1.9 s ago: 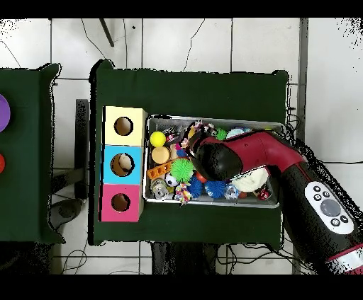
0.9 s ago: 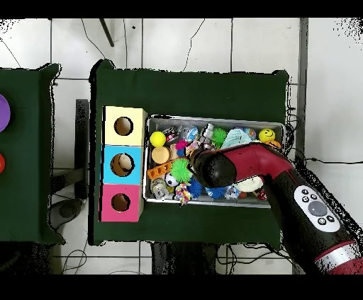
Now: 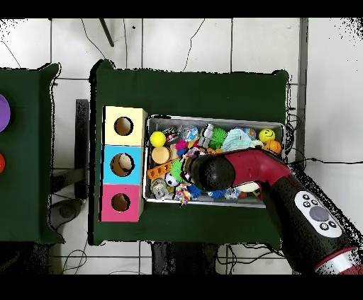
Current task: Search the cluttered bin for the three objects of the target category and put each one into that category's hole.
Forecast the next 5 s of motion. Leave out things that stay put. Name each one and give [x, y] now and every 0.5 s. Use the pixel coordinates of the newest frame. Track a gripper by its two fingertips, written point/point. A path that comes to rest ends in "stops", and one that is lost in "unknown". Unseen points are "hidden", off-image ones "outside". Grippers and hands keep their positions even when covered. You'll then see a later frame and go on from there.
polka-dot cloth: [198, 161] [199, 163] [199, 164] [199, 164] [201, 165] [202, 166] [202, 166] [202, 166] [202, 167] [200, 168] [203, 173]
small tan plush toy: [193, 168] [198, 186] [199, 189] [199, 189] [199, 189] [199, 189] [199, 189] [199, 189] [199, 189] [200, 190] [201, 191]
gripper: [186, 170]/[192, 160] [186, 171]/[193, 161] [190, 164]/[190, 164] [192, 165]/[192, 165] [202, 168]/[202, 168] [212, 172]/[215, 168] [217, 176]/[223, 166] [208, 166]/[215, 157] [192, 158]/[200, 150] [184, 164]/[191, 156] [191, 179]/[198, 171]

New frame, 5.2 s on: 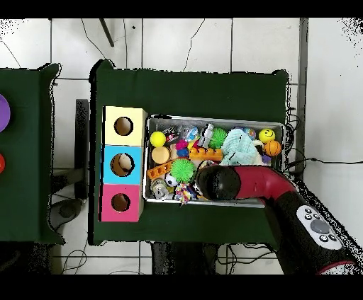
polka-dot cloth: [208, 174] [211, 174] [212, 173] [210, 168] [213, 162] [214, 162] [226, 159] [236, 152] [247, 138] [246, 129] [247, 128]
gripper: [195, 183]/[202, 174] [201, 184]/[208, 176] [201, 183]/[208, 174] [207, 168]/[214, 160] [211, 156]/[211, 156] [211, 156]/[211, 156] [220, 157]/[220, 157] [237, 154]/[237, 154] [248, 137]/[248, 137] [247, 122]/[247, 122] [242, 124]/[242, 124]

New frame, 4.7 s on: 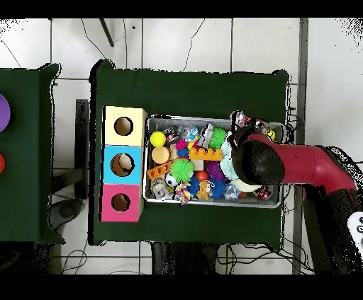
polka-dot cloth: [246, 126] [247, 129] [233, 114] [223, 101] stops
gripper: [244, 123]/[244, 123] [244, 127]/[245, 126] [248, 134]/[258, 127] [243, 135]/[253, 127] [225, 148]/[234, 139] [211, 165]/[219, 157] [202, 181]/[210, 173] [203, 190]/[210, 182] [203, 194]/[210, 186] stops

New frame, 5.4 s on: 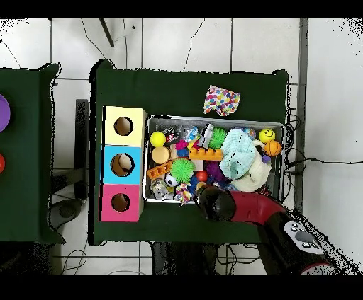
small tan plush toy: [202, 190] [201, 190] [202, 190] [202, 188] [208, 181] [209, 172] [190, 174] [165, 178] [141, 183] [127, 188] [123, 191]
blue spiky ball: [217, 189] [217, 189] [217, 189] [217, 189] hidden hidden hidden [189, 182] [173, 182] [169, 178] [166, 177]
gripper: [200, 194]/[208, 187] [202, 190]/[203, 189] [203, 189]/[204, 189] [205, 188]/[206, 187] [211, 180]/[212, 179] [211, 172]/[212, 172] [193, 173]/[194, 173] [164, 180]/[165, 180] [141, 184]/[142, 184] [128, 190]/[129, 189] [129, 191]/[130, 190]

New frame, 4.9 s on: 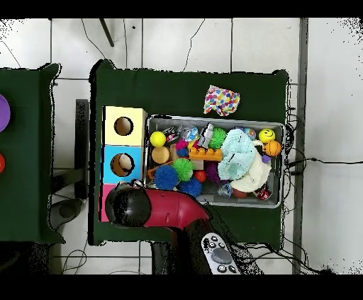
gripper: [127, 190]/[128, 190] [127, 191]/[128, 190] [123, 191]/[124, 190] [119, 193]/[119, 193] [121, 194]/[122, 194] [123, 196]/[124, 196] [124, 196]/[124, 196] [124, 198]/[125, 198] [126, 207]/[127, 206] stops

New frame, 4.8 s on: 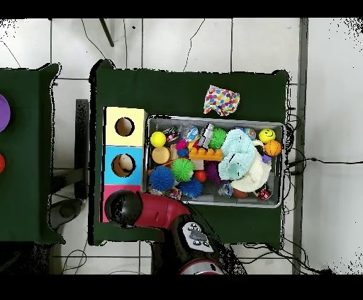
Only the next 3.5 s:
gripper: [124, 206]/[127, 205] [123, 206]/[127, 204] [123, 206]/[127, 204] [120, 205]/[125, 202] [111, 211]/[119, 205] [110, 212]/[120, 205] [117, 210]/[128, 204] [130, 201]/[140, 194]

